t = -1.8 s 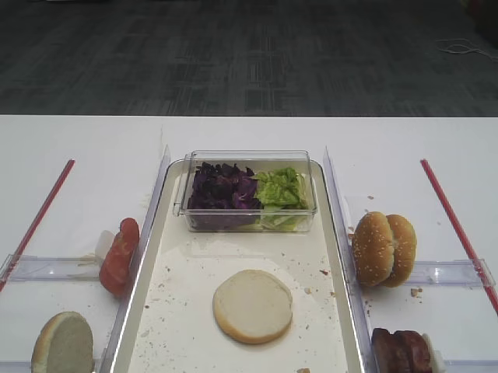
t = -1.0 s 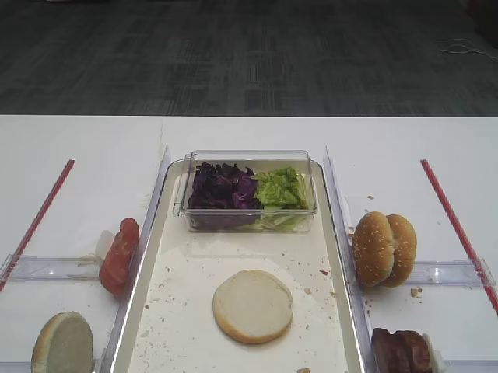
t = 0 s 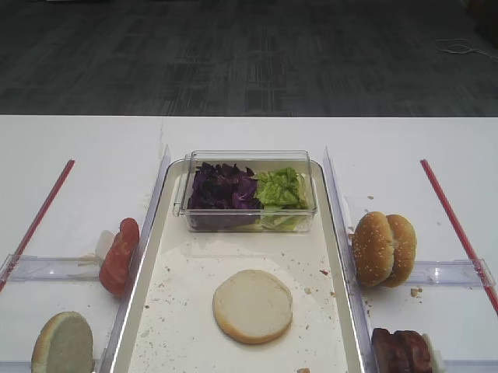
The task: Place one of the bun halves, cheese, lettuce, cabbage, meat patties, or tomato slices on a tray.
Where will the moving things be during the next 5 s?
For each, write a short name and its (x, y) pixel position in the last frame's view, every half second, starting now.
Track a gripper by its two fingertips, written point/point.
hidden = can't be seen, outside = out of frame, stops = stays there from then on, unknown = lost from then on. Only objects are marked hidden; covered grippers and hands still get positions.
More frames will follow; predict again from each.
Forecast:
robot's right gripper: outside outside outside outside outside outside (454, 200)/outside (421, 171)/(466, 167) (407, 169)/(451, 167) (320, 173)/(361, 165) (251, 173)/(291, 160)

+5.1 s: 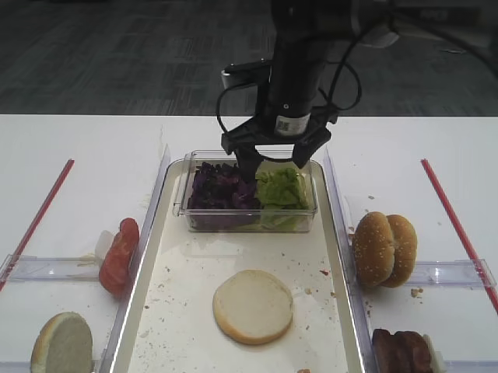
green lettuce leaf: (279, 188) (280, 192) (279, 181) (274, 157) (272, 138) (291, 165) (327, 197) (309, 229) (274, 262) (265, 279) (264, 290)
robot's right gripper: (251, 180)/(290, 167) (269, 210)/(288, 202) (281, 206)/(283, 205) (267, 143)/(270, 142) (267, 126)/(269, 125) (280, 149)/(282, 148) (325, 194)/(328, 193) (326, 206)/(329, 205) (265, 254)/(268, 251) (253, 266)/(256, 264) (249, 292)/(251, 290)

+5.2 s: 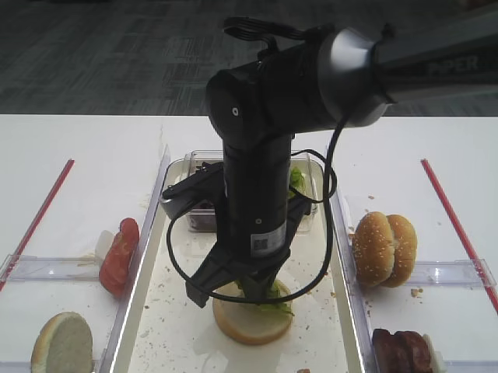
green lettuce leaf: (264, 296) (261, 300) (254, 304) stops
robot's right gripper: (251, 301)/(254, 299) (250, 305)/(255, 299) (235, 322)/(273, 281) (235, 320)/(274, 278) (224, 262)/(268, 220) (256, 227)/(298, 187) (368, 165)/(416, 149) (453, 144)/outside (452, 170)/outside (490, 283)/outside outside

